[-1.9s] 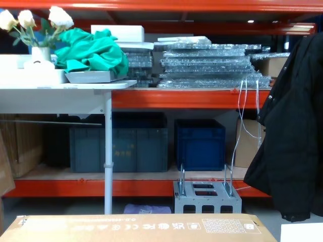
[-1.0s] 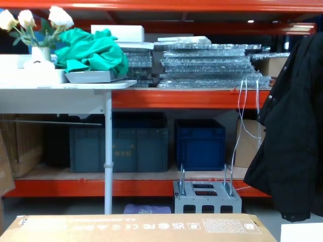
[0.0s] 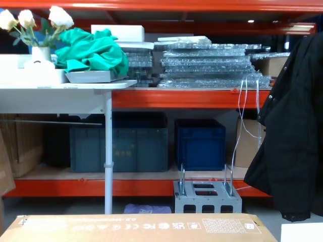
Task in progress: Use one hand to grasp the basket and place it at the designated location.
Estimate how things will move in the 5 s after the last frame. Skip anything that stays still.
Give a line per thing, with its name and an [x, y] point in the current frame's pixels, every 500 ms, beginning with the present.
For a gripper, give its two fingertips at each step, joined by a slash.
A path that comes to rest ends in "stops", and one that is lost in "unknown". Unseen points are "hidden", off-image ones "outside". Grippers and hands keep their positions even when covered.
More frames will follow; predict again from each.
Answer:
clear plastic basket with brown handle: hidden hidden hidden hidden hidden hidden hidden [321, 105] [319, 146] [306, 155] [294, 165]

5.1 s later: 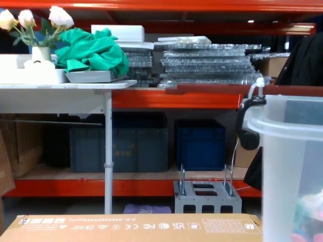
clear plastic basket with brown handle: [292, 166] [262, 181] [212, 212] hidden hidden hidden hidden hidden hidden hidden hidden
black robot gripper: outside outside outside outside outside outside outside outside outside [284, 166]/[322, 222] [269, 187]/[314, 241]

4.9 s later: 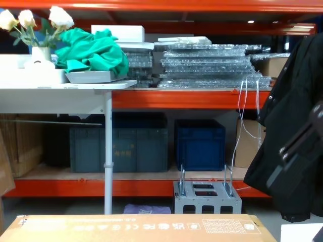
clear plastic basket with brown handle: hidden hidden hidden hidden hidden hidden [156, 229] [177, 207] [219, 188] [261, 169] [287, 146]
black robot gripper: [269, 187]/[314, 241] outside outside outside outside outside outside [263, 241]/[280, 241] outside outside outside

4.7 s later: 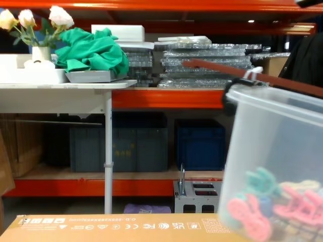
clear plastic basket with brown handle: [278, 161] [293, 136] [308, 110] [317, 94] hidden hidden hidden hidden hidden hidden hidden

